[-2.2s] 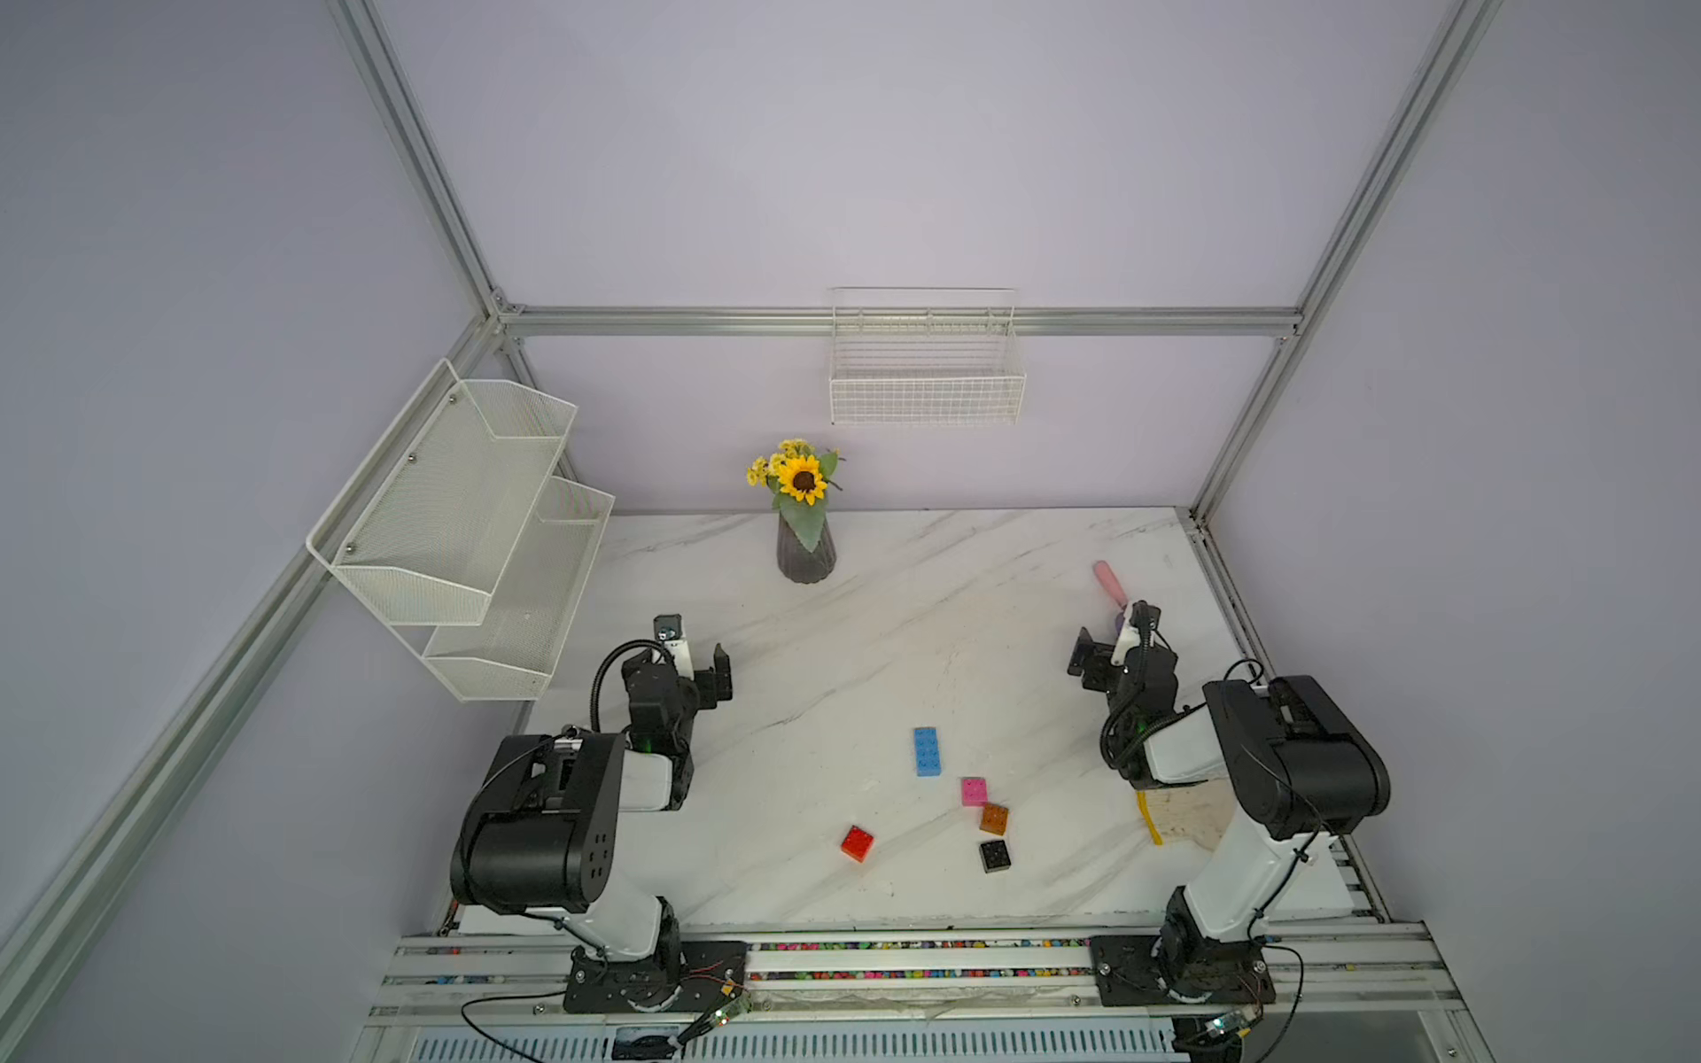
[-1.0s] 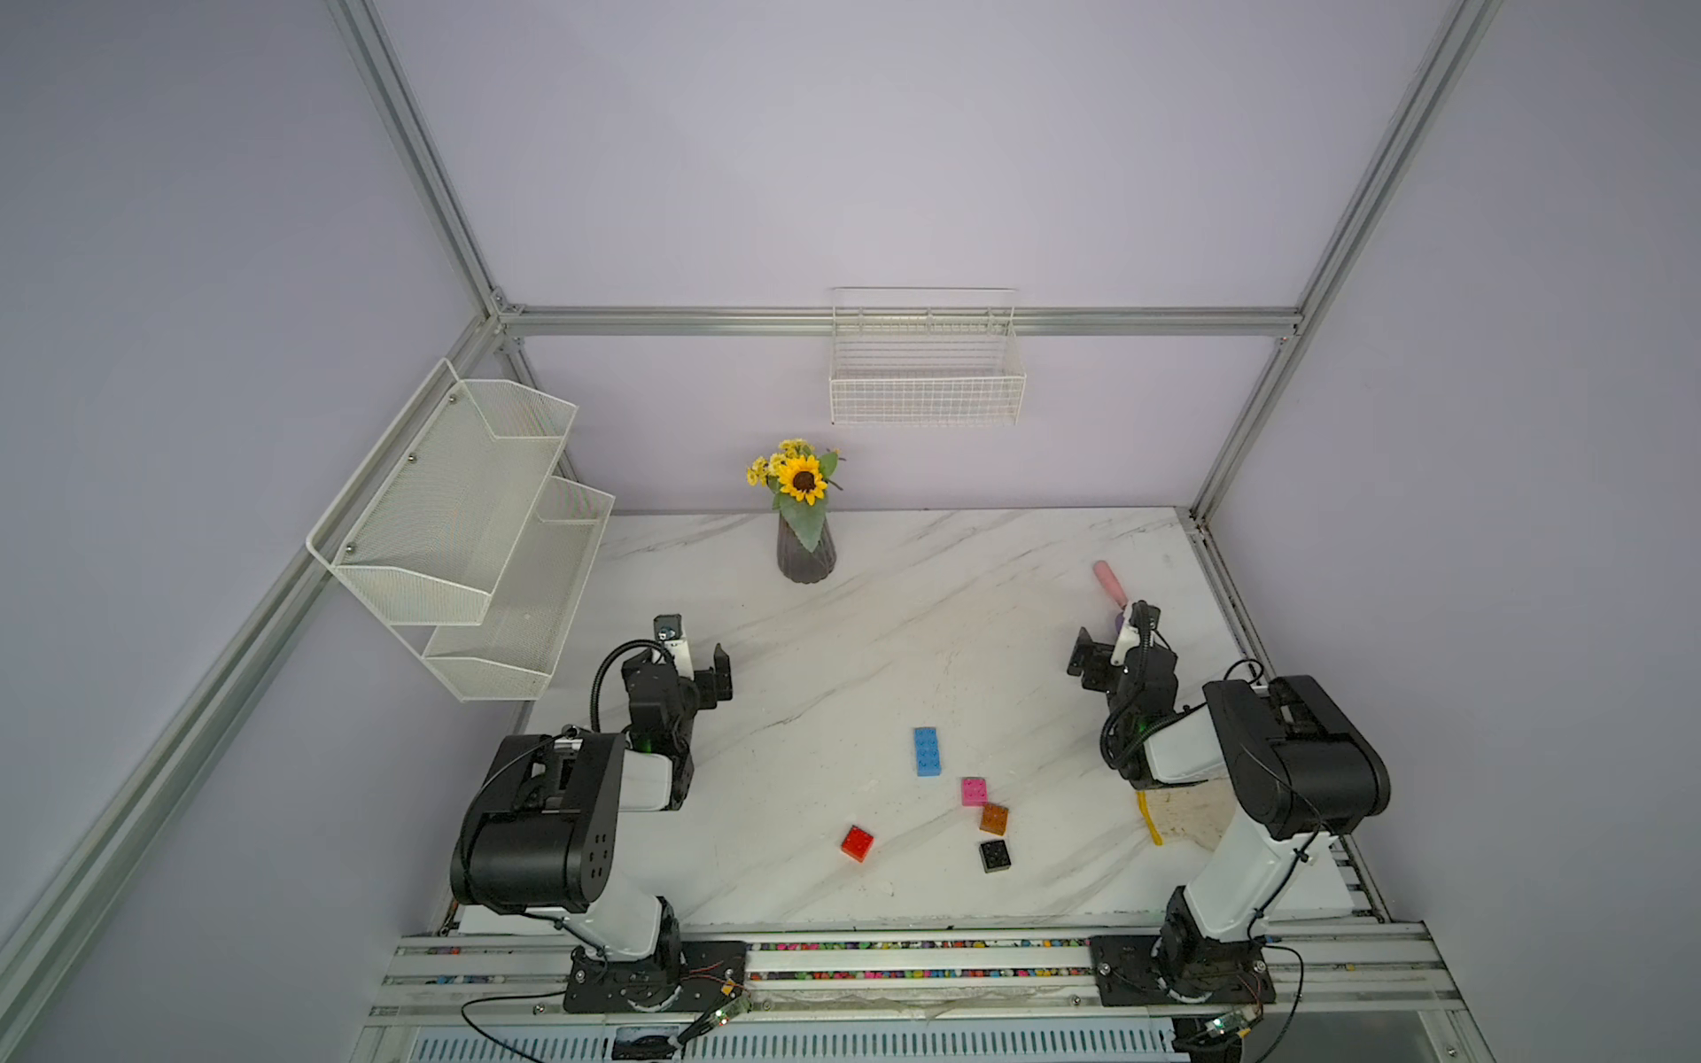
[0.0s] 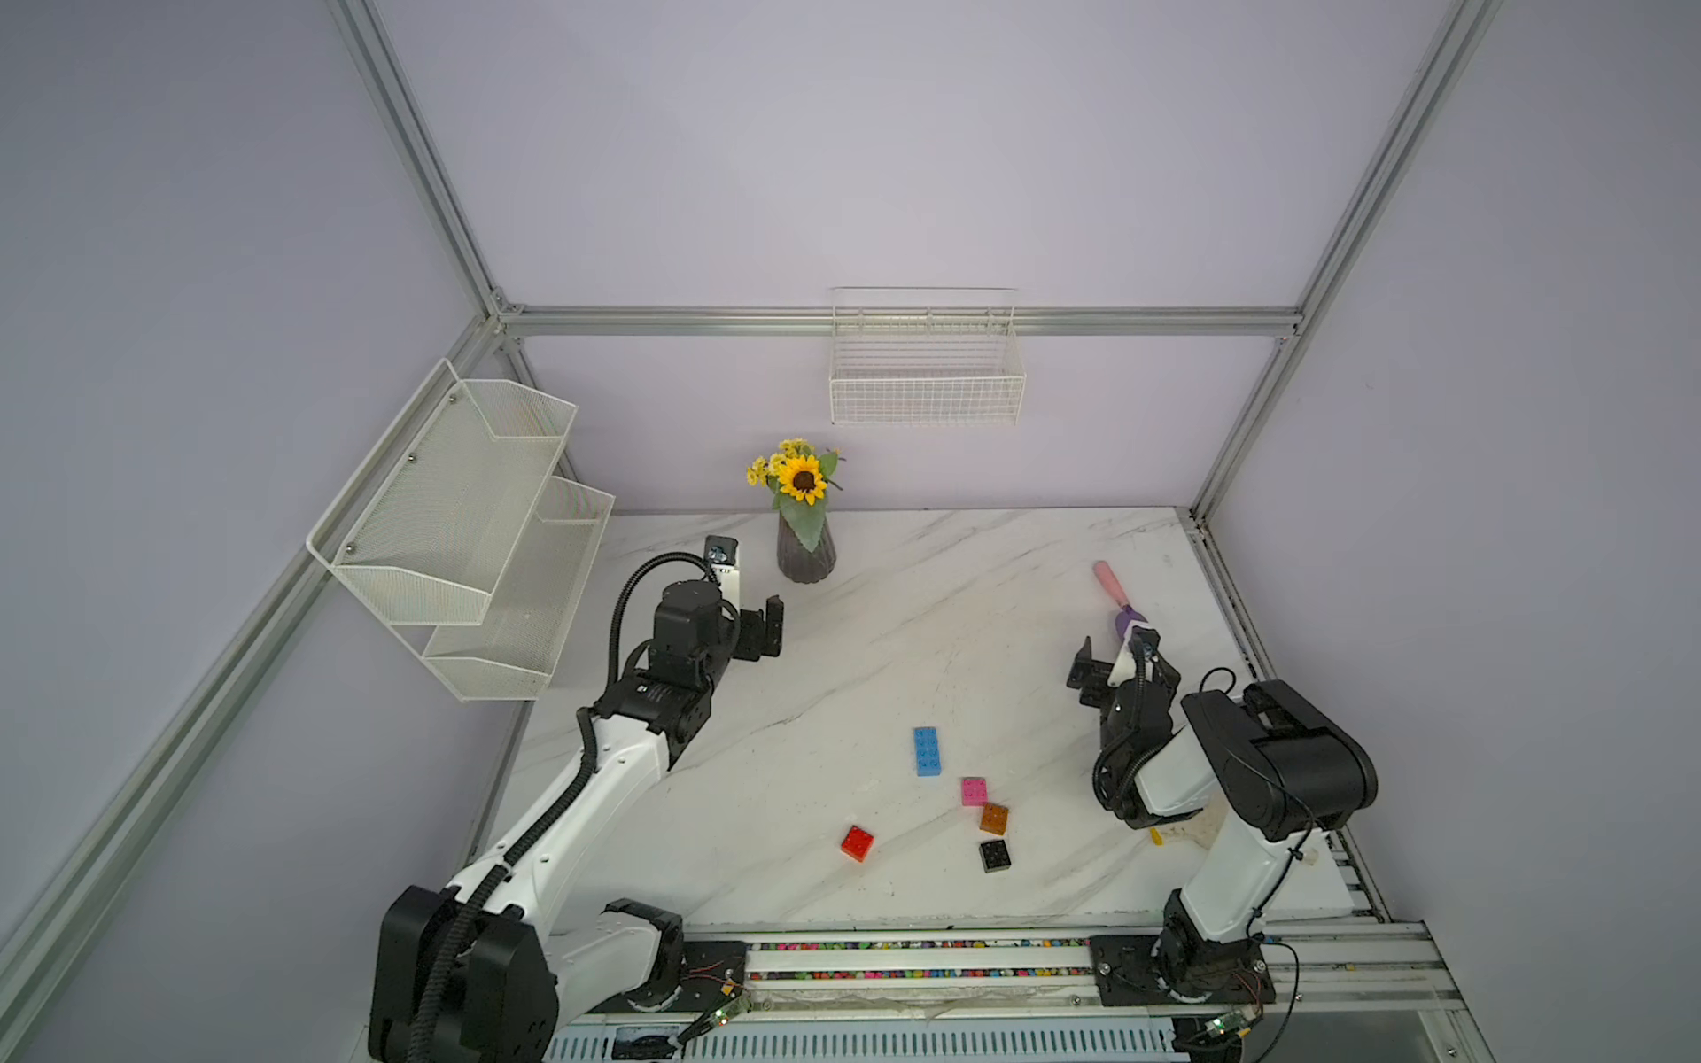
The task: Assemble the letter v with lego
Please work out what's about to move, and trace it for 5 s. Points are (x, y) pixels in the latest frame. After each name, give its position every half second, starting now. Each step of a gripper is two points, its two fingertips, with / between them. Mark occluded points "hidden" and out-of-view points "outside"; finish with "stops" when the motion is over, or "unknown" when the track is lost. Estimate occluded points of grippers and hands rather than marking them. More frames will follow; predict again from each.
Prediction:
long blue lego brick: (928, 752) (928, 752) (928, 752) hidden hidden hidden (896, 718) (891, 692) (891, 664) stops
left gripper: (699, 601)/(776, 598) (784, 693)/(843, 708) (859, 754)/(908, 776) (903, 753)/(952, 764) (912, 755)/(956, 761) (913, 753)/(945, 757) (896, 730)/(925, 738) (880, 685)/(906, 700) (879, 656)/(903, 677) (861, 668)/(888, 692) (843, 769)/(873, 796)
right gripper: (1087, 635)/(1156, 651) (1078, 589)/(1150, 603) (1056, 578)/(1108, 600) (1021, 631)/(1032, 671) (1009, 662)/(1027, 701) (1007, 670)/(1023, 707) (1006, 671)/(1023, 708) (1000, 668)/(1018, 702) (995, 664)/(1011, 696) (984, 668)/(1010, 701) (978, 698)/(1012, 731)

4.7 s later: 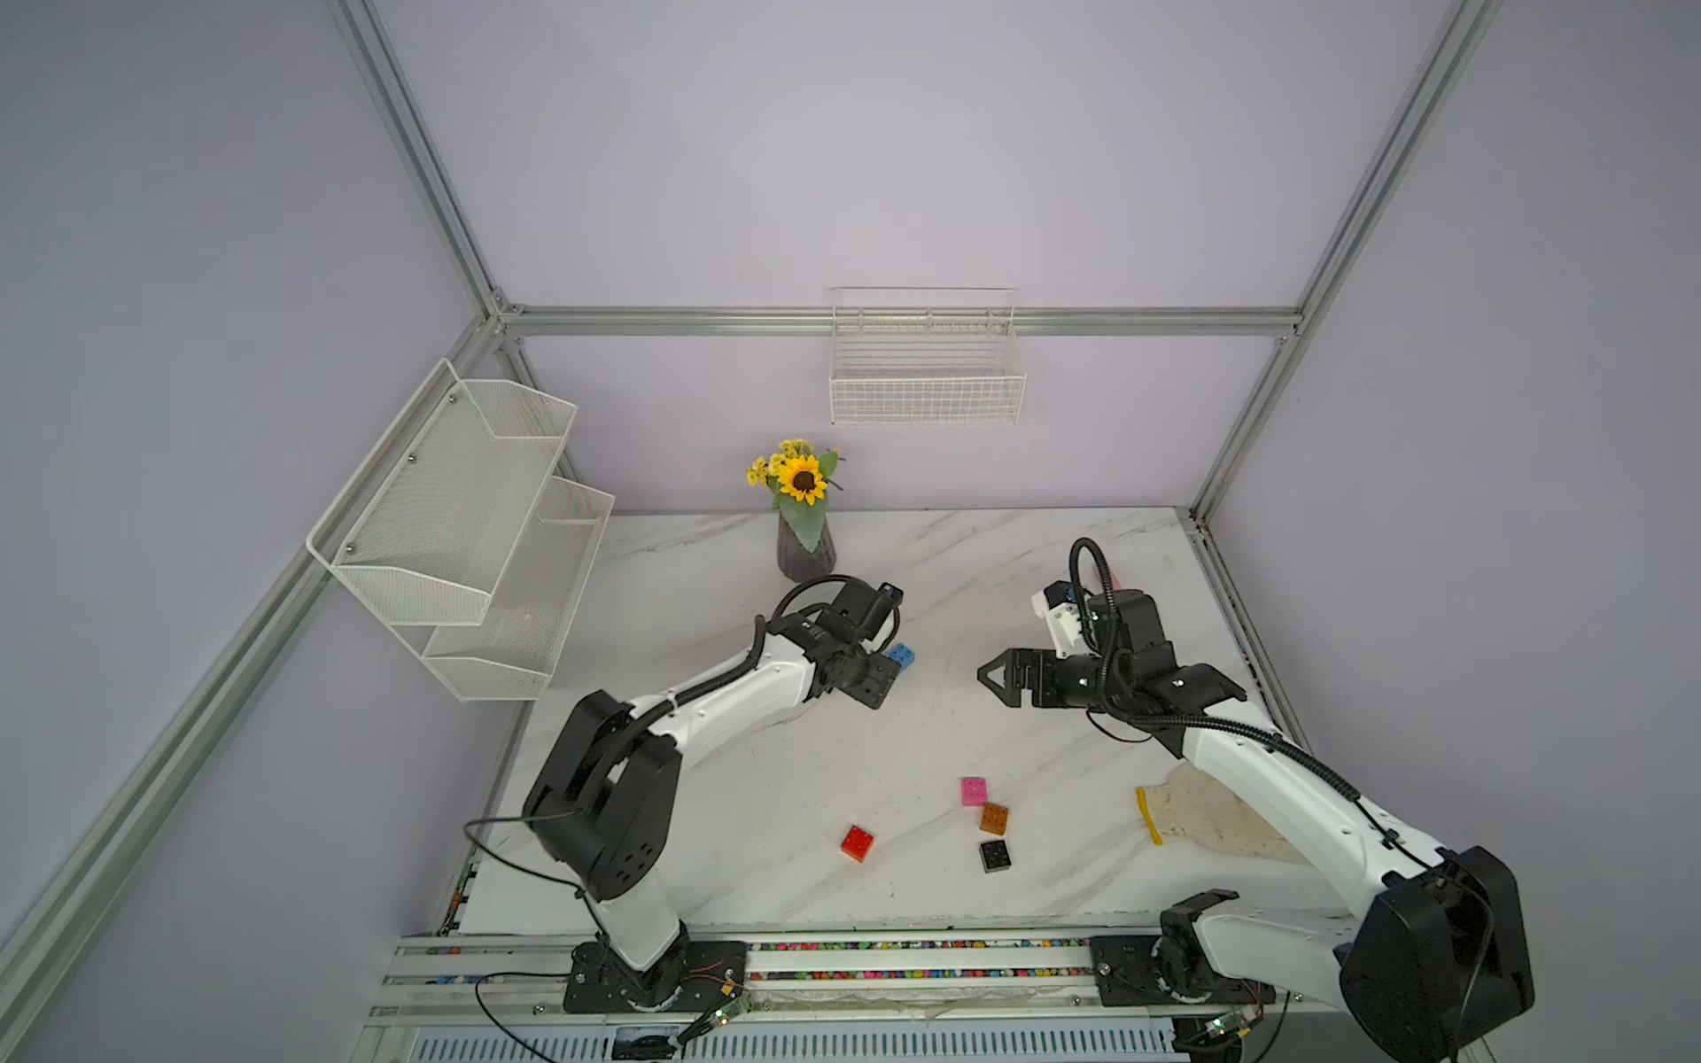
pink lego brick: (973, 789) (973, 789) (973, 789) hidden hidden hidden hidden hidden hidden (920, 728) hidden
left gripper: (850, 675)/(880, 702) (837, 832)/(869, 858) (840, 840)/(869, 866) (841, 837)/(869, 860) (843, 834)/(869, 855) (845, 834)/(869, 853) (845, 834)/(869, 853) (846, 828)/(870, 846) (848, 820)/(872, 839) (871, 789)/(895, 805) (900, 745)/(926, 759)
right gripper: (978, 670)/(1010, 704) (978, 718)/(1013, 749) (960, 757)/(978, 784) (948, 766)/(960, 797) (939, 774)/(947, 808) (946, 779)/(952, 807) (946, 779)/(954, 803) (926, 754)/(934, 778) (903, 726)/(911, 750) (934, 688)/(940, 723) (978, 710)/(1000, 745)

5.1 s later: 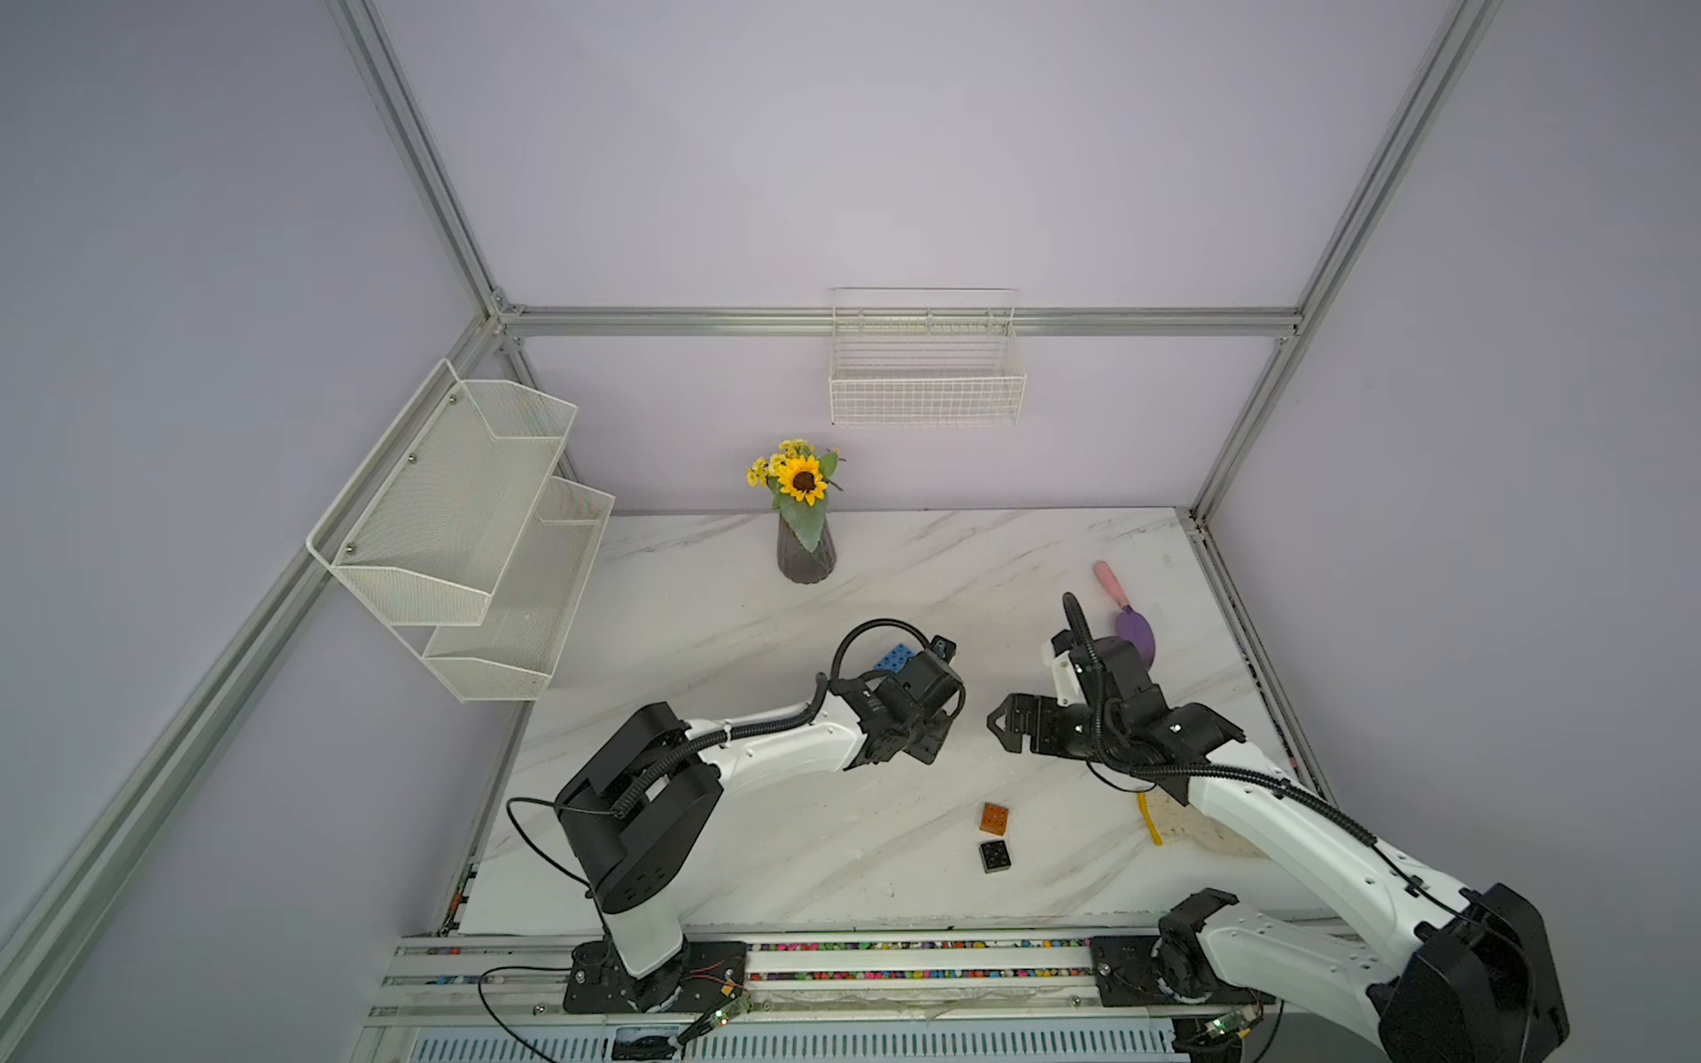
left gripper: (906, 736)/(933, 749) (909, 732)/(936, 744) (909, 731)/(936, 741) (909, 731)/(936, 742) (912, 739)/(938, 749) (915, 734)/(941, 748) (918, 710)/(941, 726) (918, 700)/(942, 719) (911, 708)/(934, 727) stops

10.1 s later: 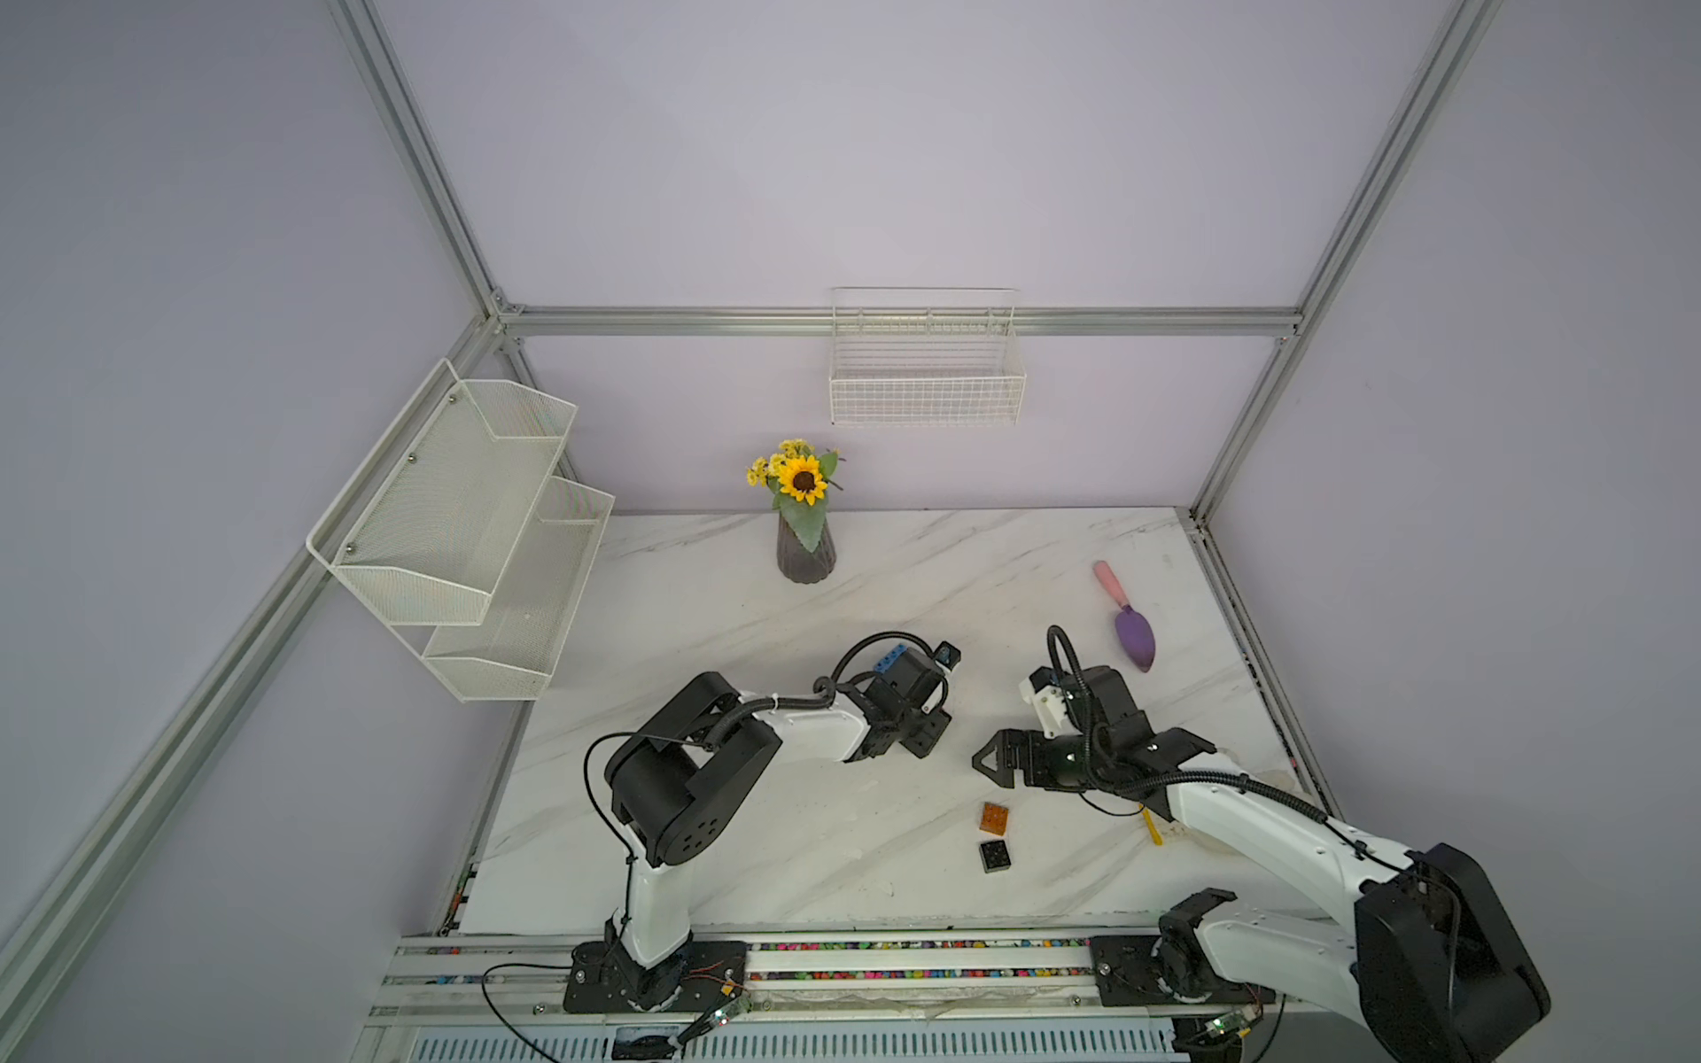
left gripper: (904, 731)/(928, 749) (904, 731)/(928, 749) (904, 731)/(928, 749) (901, 732)/(925, 751) (898, 733)/(922, 752) (868, 696)/(892, 714) (855, 678)/(879, 697) stops
right gripper: (970, 760)/(1007, 787) (970, 763)/(1007, 789) (970, 763)/(1007, 789) (969, 763)/(1005, 789) (967, 763)/(1002, 789) (953, 745)/(986, 767) (942, 737)/(977, 759) stops

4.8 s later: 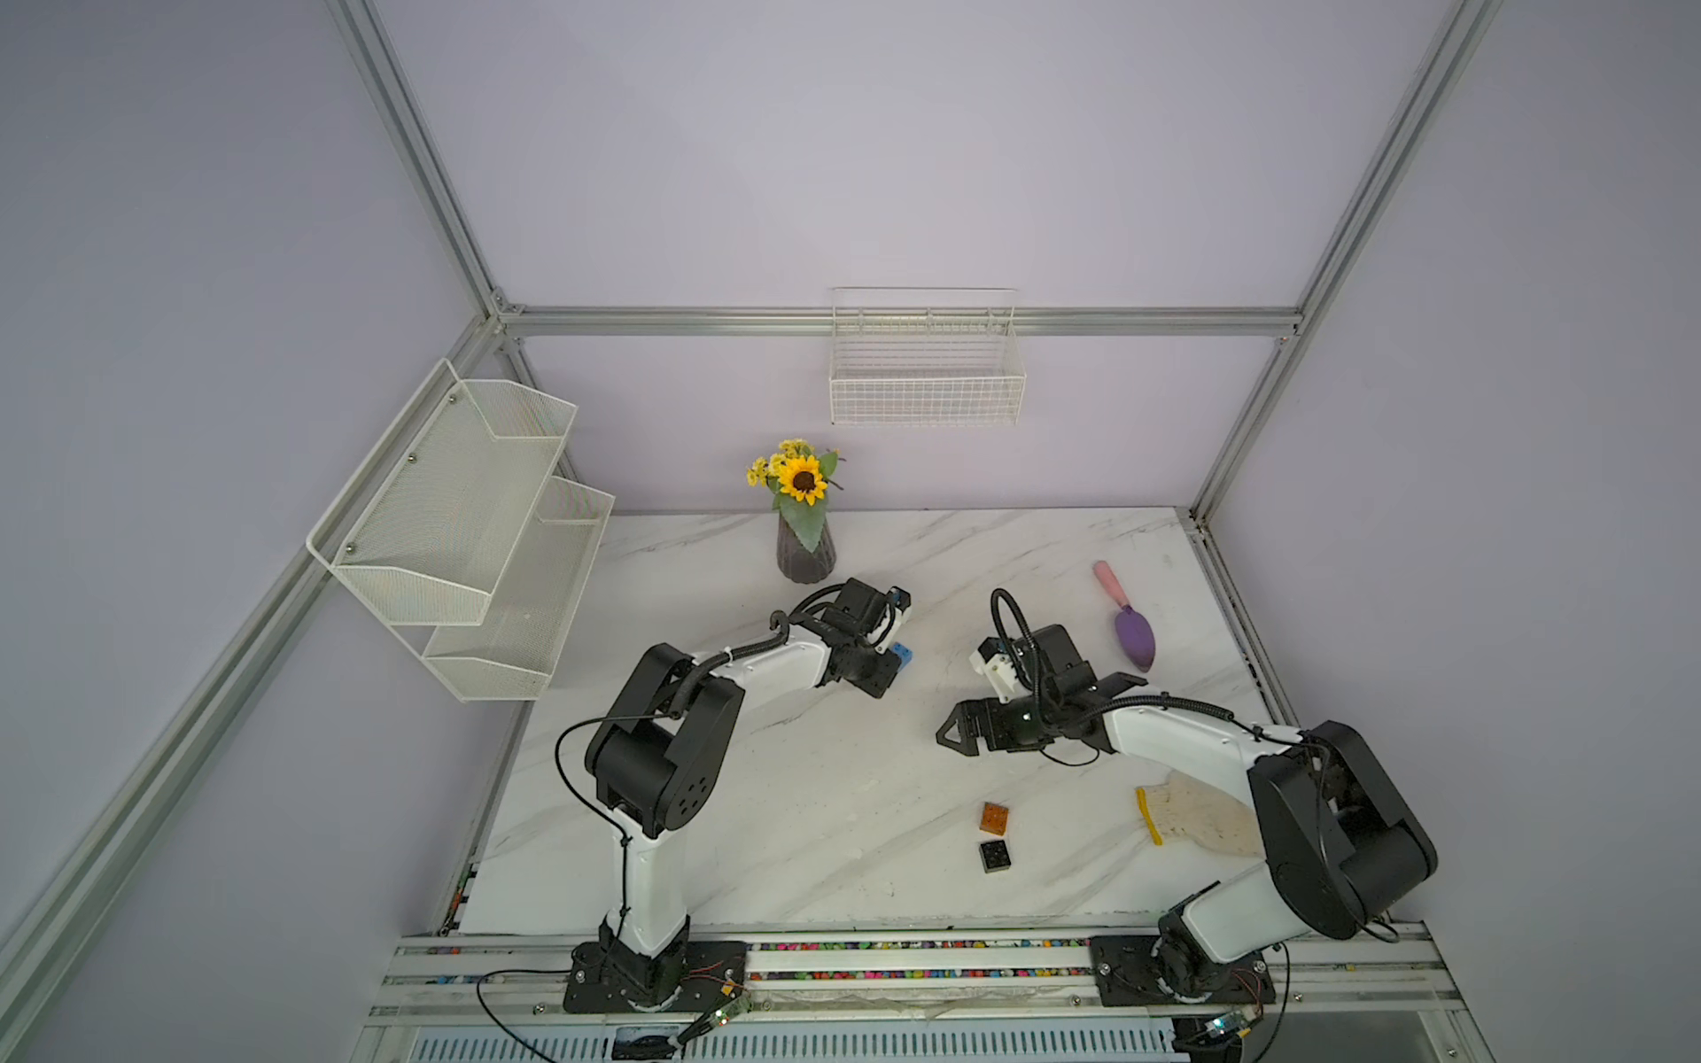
long blue lego brick: (893, 662) (893, 662) (900, 667) (909, 675) (915, 681) (921, 685) (925, 683) (923, 683) (918, 685) stops
left gripper: (861, 672)/(885, 691) (863, 677)/(887, 695) (868, 680)/(892, 699) (874, 686)/(898, 704) (881, 694)/(905, 712) (889, 697)/(913, 716) (897, 694)/(920, 712) (896, 696)/(920, 715) (889, 704)/(913, 723) (885, 707)/(909, 726) (868, 688)/(894, 705)

